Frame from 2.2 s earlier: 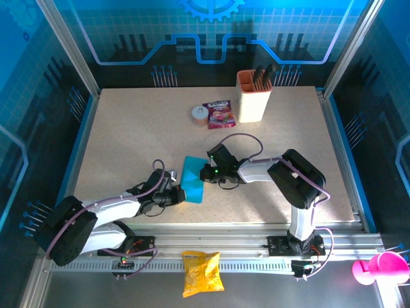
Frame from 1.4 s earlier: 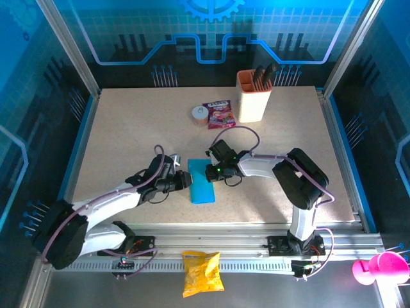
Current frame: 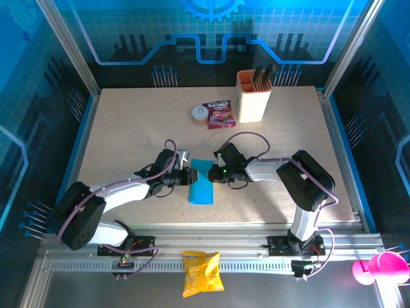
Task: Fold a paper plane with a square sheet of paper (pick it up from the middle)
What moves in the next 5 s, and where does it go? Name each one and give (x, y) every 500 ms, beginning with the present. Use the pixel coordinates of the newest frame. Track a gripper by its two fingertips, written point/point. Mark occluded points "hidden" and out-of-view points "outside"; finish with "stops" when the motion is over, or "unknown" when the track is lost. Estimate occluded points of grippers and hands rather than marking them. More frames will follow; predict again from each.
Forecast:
blue folded paper: (202, 182) (202, 182) (202, 182) (202, 182) (203, 182) (211, 182) (216, 180) (216, 180) stops
robot's left gripper: (193, 175)/(197, 175) (191, 187)/(195, 186) (192, 189)/(197, 189) (194, 191)/(198, 191) (195, 192)/(199, 192) (195, 192)/(199, 192) (197, 186)/(201, 186) (202, 179)/(208, 179) (203, 183)/(209, 183) (204, 187)/(210, 187) (204, 169)/(212, 169)
robot's right gripper: (211, 179)/(211, 179) (211, 179)/(211, 179) (211, 179)/(211, 179) (210, 179)/(210, 179) (209, 178)/(211, 179) (218, 181)/(224, 182) (223, 169)/(232, 171) (226, 169)/(235, 171) (229, 170)/(229, 170) stops

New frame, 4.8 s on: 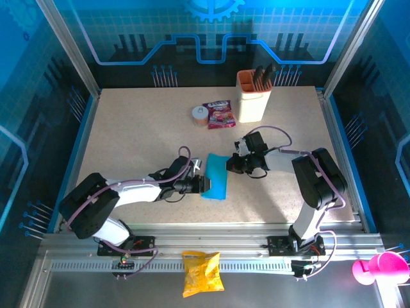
blue folded paper: (216, 176) (215, 176) (213, 173) stops
robot's left gripper: (203, 185)/(210, 184) (201, 166)/(210, 165) (193, 184)/(202, 183) (193, 183)/(202, 182) (198, 186)/(206, 186) (199, 187)/(207, 187) (195, 182)/(204, 182) (196, 165)/(208, 165) (196, 163)/(209, 164) (194, 174)/(207, 174) (200, 177)/(211, 175)
robot's right gripper: (226, 169)/(226, 169) (226, 168)/(226, 168) (224, 163)/(224, 163) (224, 165)/(224, 165) (223, 163)/(223, 163) (221, 161)/(221, 161) (220, 165)/(220, 165) (220, 163)/(220, 163) (219, 163)/(219, 163) (219, 161)/(219, 161) (217, 159)/(221, 161)

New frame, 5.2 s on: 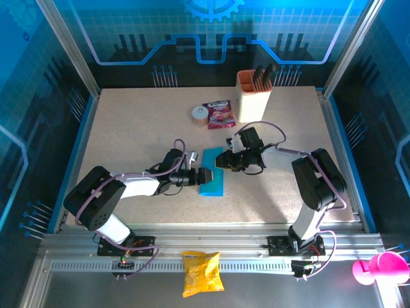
robot's left gripper: (201, 178)/(212, 177) (201, 179)/(212, 177) (200, 177)/(211, 175) (205, 149)/(217, 147) (204, 149)/(216, 147) (199, 157)/(211, 155) (200, 179)/(212, 177) (200, 178)/(212, 176) (200, 178)/(212, 176) (203, 179)/(215, 178) (205, 180)/(217, 179)
robot's right gripper: (215, 165)/(220, 167) (218, 177)/(220, 177) (220, 174)/(220, 174) (220, 177)/(220, 177) (217, 180)/(217, 180) (214, 177)/(214, 177) (212, 175)/(215, 176) (222, 175)/(222, 175) (219, 183)/(219, 183) stops

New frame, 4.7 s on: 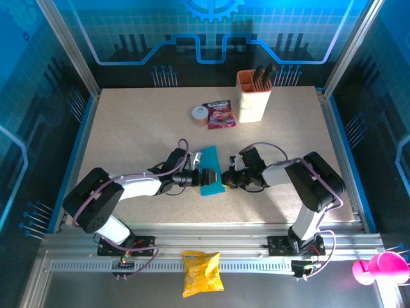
robot's left gripper: (204, 179)/(216, 178) (205, 179)/(218, 178) (204, 178)/(216, 175) (205, 179)/(217, 176) (205, 179)/(217, 176) (205, 179)/(217, 176) (204, 177)/(219, 175) (202, 180)/(217, 180) (198, 185)/(212, 185) (199, 187)/(214, 187) (199, 188)/(214, 188)
robot's right gripper: (219, 183)/(219, 183) (218, 183)/(219, 183) (218, 183)/(219, 183) (219, 183)/(219, 183) (225, 177)/(229, 179) (220, 181)/(222, 182) (220, 178)/(220, 178) (216, 176)/(216, 176) (215, 176)/(216, 176) (215, 177)/(215, 177) (218, 179)/(218, 179)

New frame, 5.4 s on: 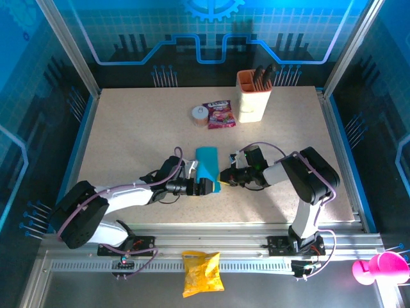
robot's left gripper: (199, 188)/(213, 188) (200, 185)/(214, 186) (201, 186)/(215, 186) (202, 185)/(217, 186) (200, 189)/(215, 190) (200, 189)/(215, 190) (200, 189)/(215, 190) (200, 189)/(215, 190) (205, 161)/(219, 160) (204, 157)/(219, 157) (199, 158)/(214, 158)
robot's right gripper: (218, 180)/(218, 180) (218, 180)/(218, 180) (218, 180)/(218, 180) (218, 180)/(218, 180) (218, 180)/(218, 180) (223, 171)/(225, 172) (214, 181)/(215, 181) (215, 184)/(215, 184) (215, 184)/(215, 184) (215, 184)/(215, 184) (216, 177)/(218, 178)

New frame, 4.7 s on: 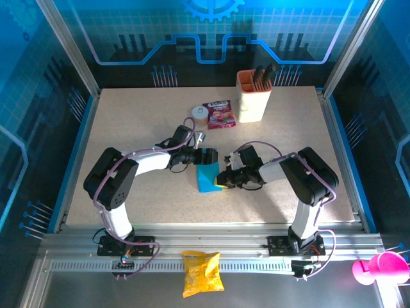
robot's left gripper: (201, 158)/(216, 158) (199, 159)/(214, 159) (198, 160)/(214, 159) (198, 160)/(213, 159) (198, 160)/(213, 159) (198, 159)/(213, 159) (198, 159)/(213, 159) (198, 159)/(212, 157) (198, 159)/(213, 158) (199, 159)/(214, 160) (208, 168)/(222, 172)
robot's right gripper: (215, 184)/(215, 184) (221, 168)/(224, 170) (215, 178)/(220, 179) (217, 177)/(217, 177) (219, 179)/(219, 179) (219, 169)/(220, 169) (197, 180)/(197, 180) (194, 176)/(194, 176) (204, 186)/(204, 186) (217, 173)/(217, 173) (231, 172)/(231, 172)

